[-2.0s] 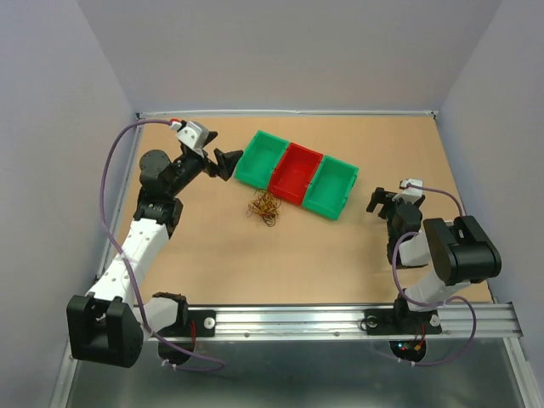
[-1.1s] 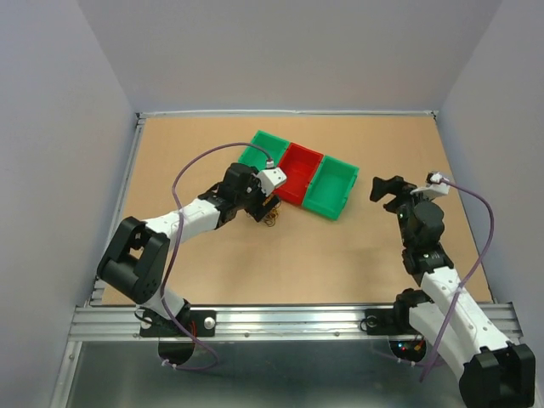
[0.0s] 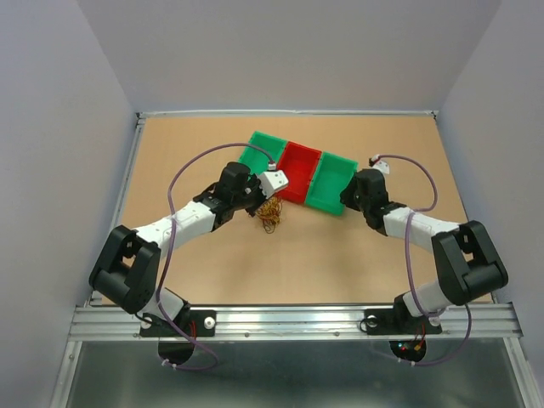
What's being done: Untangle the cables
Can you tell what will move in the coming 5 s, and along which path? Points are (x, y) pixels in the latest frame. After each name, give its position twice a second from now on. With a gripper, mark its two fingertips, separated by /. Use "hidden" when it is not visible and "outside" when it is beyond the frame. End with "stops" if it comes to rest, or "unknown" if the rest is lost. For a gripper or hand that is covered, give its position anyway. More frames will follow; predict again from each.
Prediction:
green and red three-compartment bin: (298, 172) (284, 148) (280, 145) stops
tangle of orange and yellow cables: (269, 212) (270, 213) (275, 215) (283, 212) (278, 205) (271, 200) (243, 242) (243, 246) (269, 233) (285, 226) (315, 228)
thin dark cable: (269, 212) (271, 211) (275, 211) (282, 205) (285, 180) (258, 137) (255, 179) (257, 184) (258, 120) (218, 104) (172, 121)
thin dark cable: (269, 212) (270, 213) (275, 215) (283, 212) (278, 205) (271, 200) (243, 242) (243, 246) (269, 233) (285, 226) (315, 228)
robot's left gripper: (267, 199)/(267, 199) (268, 203)/(268, 203) (270, 201)/(270, 201) (286, 184)/(286, 184) (300, 139)/(300, 139) (241, 52)/(241, 52) (260, 118)/(260, 118) (266, 117)/(266, 117) (257, 21)/(257, 21) outside outside
robot's right gripper: (342, 192)/(347, 194) (327, 145)/(346, 152) (312, 161)/(332, 161) (273, 211)/(282, 195) (276, 204)/(281, 197) (286, 208)/(291, 203) (287, 222)/(298, 199) (246, 220)/(254, 196) (233, 217)/(235, 211) (266, 212)/(267, 210) (301, 206)/(301, 206)

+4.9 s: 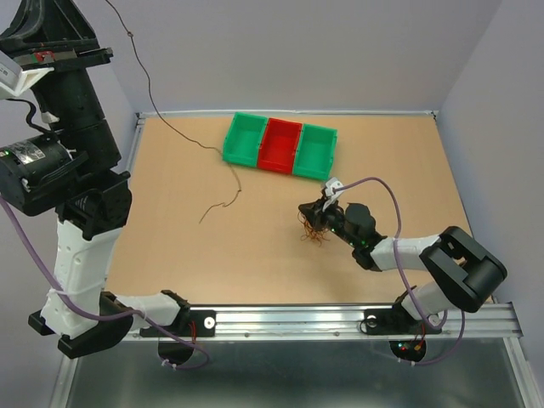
tangle of orange and yellow cables: (314, 227) (321, 234) stops
thin dark cable: (172, 126) (173, 94) (229, 135) (267, 158) (269, 123) (278, 113) (298, 138) (309, 133) (314, 136) (333, 142) (313, 138)
thin dark cable: (314, 227) (321, 234) stops
robot's left gripper: outside (155, 25)/(155, 25) (209, 55)/(209, 55) (237, 93)/(237, 93) (222, 80)/(222, 80) (242, 104)/(242, 104) (278, 134)/(278, 134) (293, 139)/(293, 139) (302, 146)/(302, 146) (306, 133)/(306, 133) (307, 136)/(307, 136)
robot's right gripper: (297, 206)/(297, 206) (293, 218)/(310, 201) (256, 180)/(270, 158) (255, 141)/(255, 141) (259, 95)/(259, 95) (279, 74)/(279, 74) (295, 118)/(295, 118) (308, 102)/(308, 102) (309, 97)/(309, 97) (317, 84)/(317, 84) (306, 97)/(306, 97)

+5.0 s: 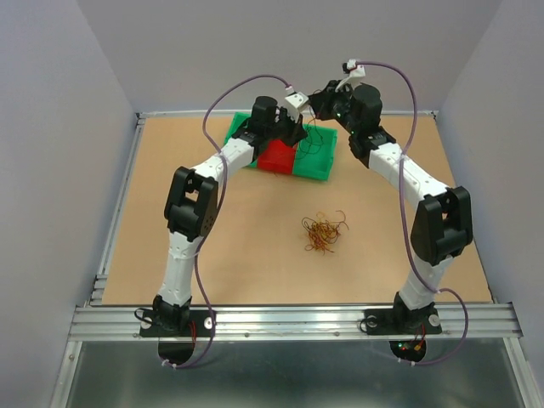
green and red three-compartment bin: (280, 145) (280, 145) (275, 144) (271, 142) (268, 142) (266, 141) (269, 141) (273, 142) stops
thin dark cable: (313, 138) (319, 139) (311, 140) (310, 139) (306, 148) (302, 157) (303, 162) (305, 166) stops
robot's left gripper: (307, 135)/(307, 135) (305, 140)/(305, 140) (303, 145)/(308, 149) (282, 145)/(298, 155) (274, 144)/(292, 155) (272, 148)/(288, 158) (260, 150)/(277, 157) (241, 140)/(261, 146) (257, 138)/(259, 139) (255, 158)/(255, 158) (247, 161)/(253, 164)
robot's right gripper: (307, 96)/(307, 96) (308, 85)/(308, 85) (310, 80)/(310, 80) (309, 80)/(309, 80) (304, 92)/(304, 92) (291, 135)/(291, 135) (300, 154)/(300, 154) (302, 163)/(302, 163) (299, 164)/(299, 164) (305, 161)/(307, 162) (297, 149)/(313, 150)

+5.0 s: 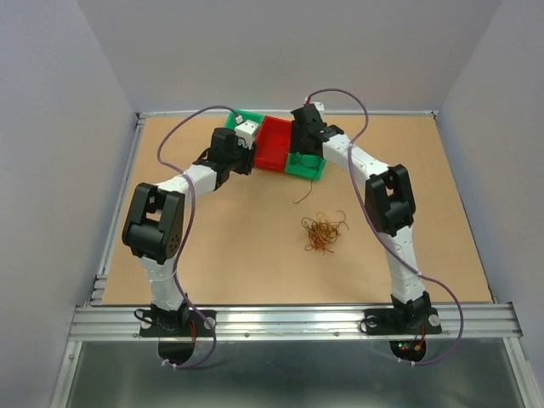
thin dark cable: (306, 167) (306, 167) (307, 165) (309, 163) (310, 161) (311, 157) (312, 154) (308, 156) stops
robot's left gripper: (246, 160)/(254, 164) (258, 163)/(269, 171) (286, 190)/(296, 202) (286, 201)/(294, 211) (292, 197)/(296, 203) (295, 200)/(295, 200) (307, 161)/(307, 161) (299, 159)/(299, 159) (302, 166)/(306, 171) (303, 153)/(314, 164) (284, 185)/(296, 201)
robot's right gripper: (297, 148)/(313, 149) (300, 152)/(317, 153) (312, 157)/(330, 158) (325, 158)/(343, 160) (326, 158)/(343, 160) (331, 160)/(346, 162) (333, 160)/(348, 162) (333, 159)/(347, 161) (341, 162)/(355, 164) (330, 196)/(347, 196) (314, 220)/(322, 218)

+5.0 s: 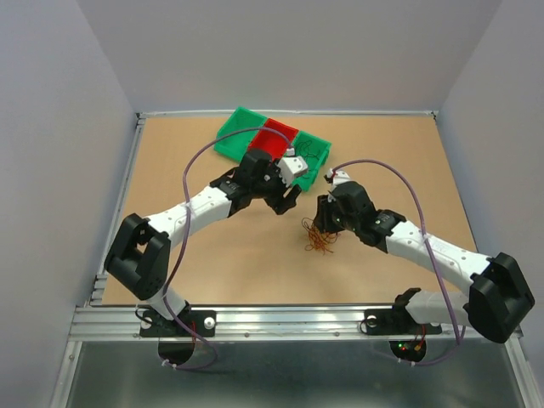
tangle of orange and yellow cables: (322, 235) (321, 235) (320, 235) (320, 235) (318, 233) (315, 233) (310, 207) (308, 197) (301, 229) stops
thin dark cable: (322, 235) (321, 235) (320, 235) (320, 235) (317, 231) (313, 230) (305, 201) (298, 158) (290, 134) (307, 142) (311, 158)
robot's left gripper: (285, 188)/(296, 205) (309, 217)/(312, 236) (310, 215)/(314, 232) (308, 217)/(311, 232) (307, 226)/(307, 226) (305, 223)/(305, 223) (305, 198)/(305, 198) (259, 123)/(259, 123) (286, 138)/(286, 138) (304, 136)/(304, 136) (306, 154)/(306, 154)
robot's right gripper: (314, 221)/(321, 219) (319, 223)/(319, 223) (322, 221)/(322, 221) (320, 223)/(324, 222) (320, 226)/(326, 224) (311, 224)/(324, 218) (306, 209)/(306, 209) (352, 185)/(368, 190) (331, 210)/(353, 200) (317, 200)/(339, 190) (375, 191)/(397, 192)

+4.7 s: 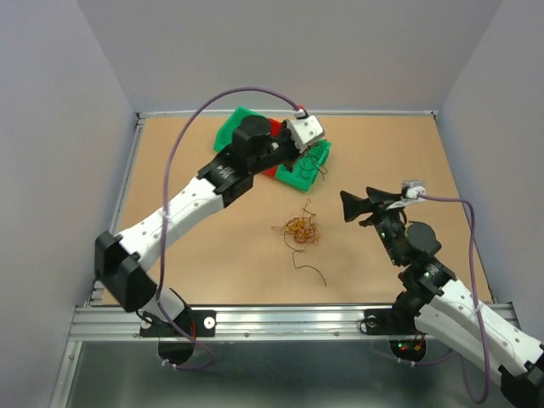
robot's left gripper: (314, 143)/(314, 143) (299, 147)/(299, 147) (305, 139)/(306, 140) (288, 153)/(301, 168) (290, 203)/(298, 223) (294, 218)/(294, 219) (297, 211)/(297, 211) (299, 211)/(299, 211) (296, 208)/(296, 208) (285, 193)/(293, 212) (287, 193)/(294, 215)
robot's right gripper: (341, 190)/(365, 186) (377, 193)/(399, 196) (366, 197)/(389, 200) (358, 200)/(381, 202) (353, 201)/(377, 202) (351, 201)/(375, 202) (322, 214)/(345, 207) (299, 223)/(313, 213) (301, 209)/(301, 209) (307, 204)/(307, 204) (301, 212)/(301, 212)

